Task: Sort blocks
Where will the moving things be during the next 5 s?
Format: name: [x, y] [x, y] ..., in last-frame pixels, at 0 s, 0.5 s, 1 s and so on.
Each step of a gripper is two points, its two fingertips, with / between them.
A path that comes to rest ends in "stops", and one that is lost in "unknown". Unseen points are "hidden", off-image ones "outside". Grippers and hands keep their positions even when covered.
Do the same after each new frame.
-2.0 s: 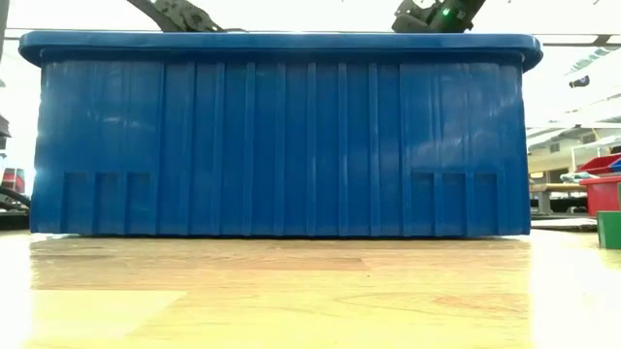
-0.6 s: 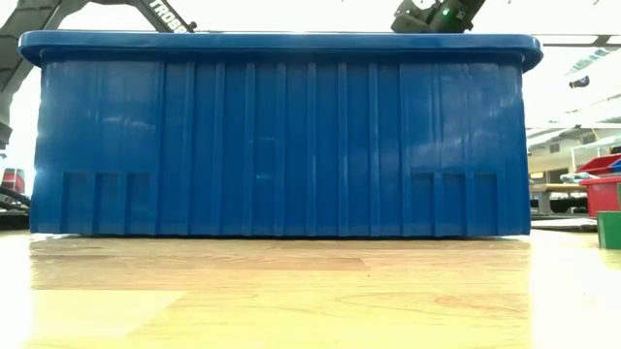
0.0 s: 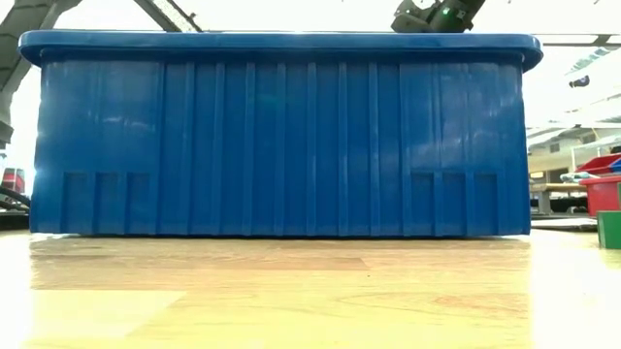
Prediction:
left gripper: [238, 179]/[252, 176] [252, 160]/[270, 157] [241, 179]/[263, 175] [233, 194]/[257, 189] [231, 194]/[255, 189] [229, 194]/[253, 189] [230, 190]/[254, 185] [231, 188]/[255, 183] [228, 194]/[248, 190] [240, 179]/[253, 176] [273, 124]/[285, 120]
right gripper: [369, 82]/[388, 92] [369, 82]/[388, 92] [369, 82]/[388, 92] [368, 82]/[387, 92] [364, 81]/[383, 91] [360, 80]/[379, 90] [355, 78]/[374, 88] [351, 76]/[371, 87] [351, 76]/[371, 87] [350, 74]/[370, 86] [342, 59]/[360, 74]

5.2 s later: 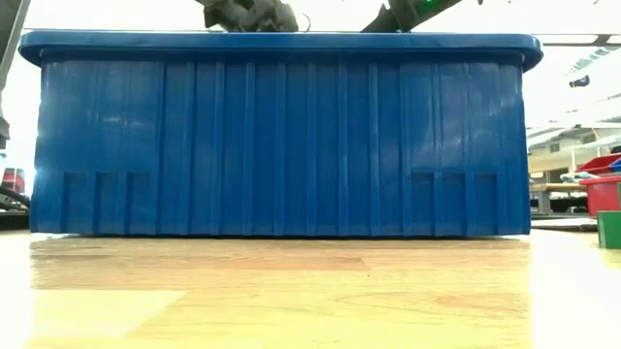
left gripper: [286, 97]/[299, 92] [296, 78]/[309, 73] [298, 76]/[311, 71] [299, 76]/[311, 71] [299, 76]/[312, 71] [299, 77]/[313, 72] [293, 82]/[309, 76] [286, 87]/[306, 80] [252, 150]/[274, 145] [238, 194]/[262, 189] [238, 197]/[254, 194]
right gripper: [337, 50]/[354, 67] [321, 37]/[330, 47] [318, 44]/[329, 53] [320, 54]/[331, 63] [325, 59]/[336, 69] [327, 58]/[338, 68] [328, 52]/[341, 66] [328, 47]/[344, 64] [344, 66]/[362, 80] stops

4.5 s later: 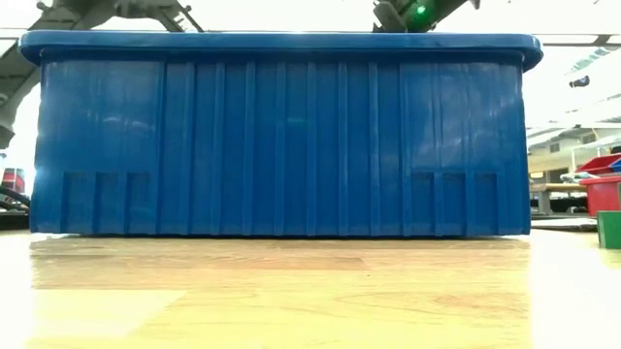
green block: hidden hidden hidden hidden hidden [329, 31] hidden [336, 18] [392, 8] hidden hidden
left gripper: [238, 194]/[262, 189] [238, 197]/[254, 194] [261, 167]/[274, 163] [296, 109]/[307, 102] [317, 65]/[326, 57] [322, 46]/[329, 39] [326, 46]/[333, 38] [322, 50]/[332, 37] [308, 55]/[321, 41] [299, 58]/[312, 44] [299, 58]/[312, 44]
right gripper: [344, 68]/[362, 82] [346, 68]/[363, 82] [344, 66]/[362, 81] [336, 56]/[352, 72] [327, 40]/[342, 59] [324, 23]/[336, 45] [318, 23]/[331, 41] [332, 12]/[339, 21] [387, 4]/[399, 7] outside outside

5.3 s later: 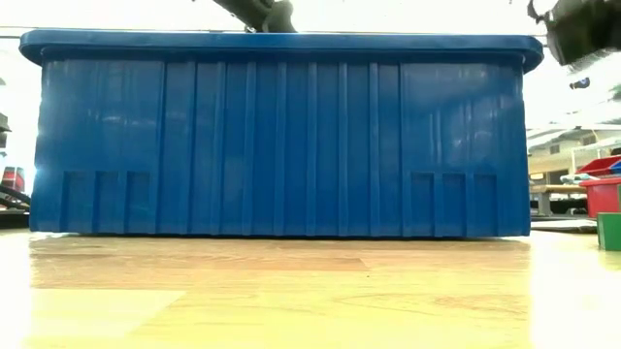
left gripper: [299, 58]/[312, 44] [298, 58]/[311, 44] [295, 59]/[309, 45] [276, 72]/[295, 59] [251, 90]/[275, 81] [236, 102]/[261, 96] [231, 127]/[257, 122] [229, 159]/[254, 154] [224, 181]/[246, 177] [228, 170]/[242, 167] outside
right gripper: outside outside outside outside [363, 60]/[383, 72] [371, 79]/[390, 89] stops

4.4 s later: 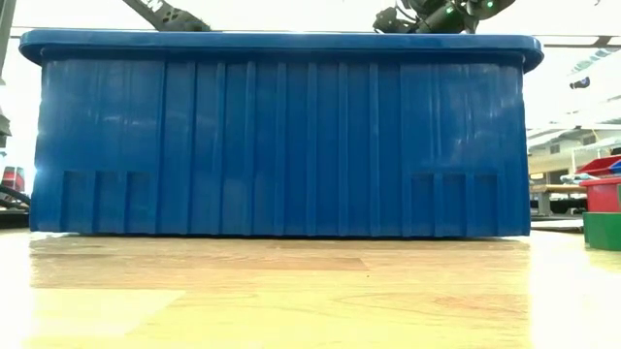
left gripper: [228, 170]/[242, 167] outside outside outside outside outside outside outside [217, 44]/[241, 41] [217, 82]/[245, 79] [229, 137]/[255, 132]
right gripper: [374, 82]/[393, 92] [373, 82]/[392, 91] [372, 81]/[391, 91] [372, 80]/[391, 90] [372, 80]/[391, 90] [372, 80]/[391, 90] [372, 80]/[391, 90] [372, 80]/[391, 90] [375, 84]/[394, 93] [379, 90]/[398, 99] [381, 94]/[400, 104]

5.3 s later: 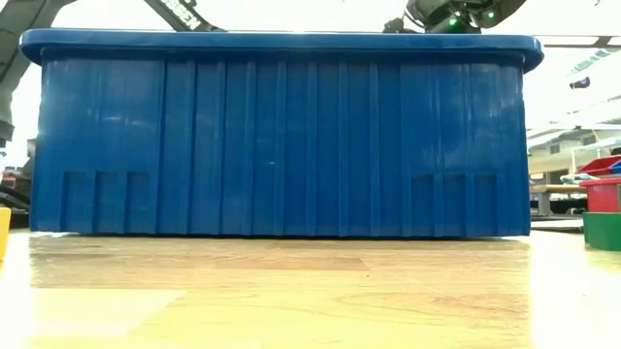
blue plastic bin: [280, 133] [280, 133] [280, 133] [280, 133] [284, 134] [304, 134] [315, 133] stops
left gripper: [238, 174]/[262, 170] [248, 185]/[272, 180] [263, 185]/[286, 181] [259, 169]/[281, 164] [249, 188]/[269, 183] [257, 194]/[276, 189] [262, 170]/[281, 165] [254, 145]/[275, 141] [229, 172]/[250, 167] [231, 172]/[252, 167] [238, 179]/[259, 174]
right gripper: [381, 95]/[401, 105] [383, 98]/[402, 107] [383, 99]/[403, 109] [383, 99]/[403, 109] [383, 99]/[403, 109] [383, 99]/[403, 109] [383, 99]/[403, 109] [383, 109]/[403, 119] [379, 143]/[400, 150] [382, 135]/[403, 142] [386, 99]/[406, 109]

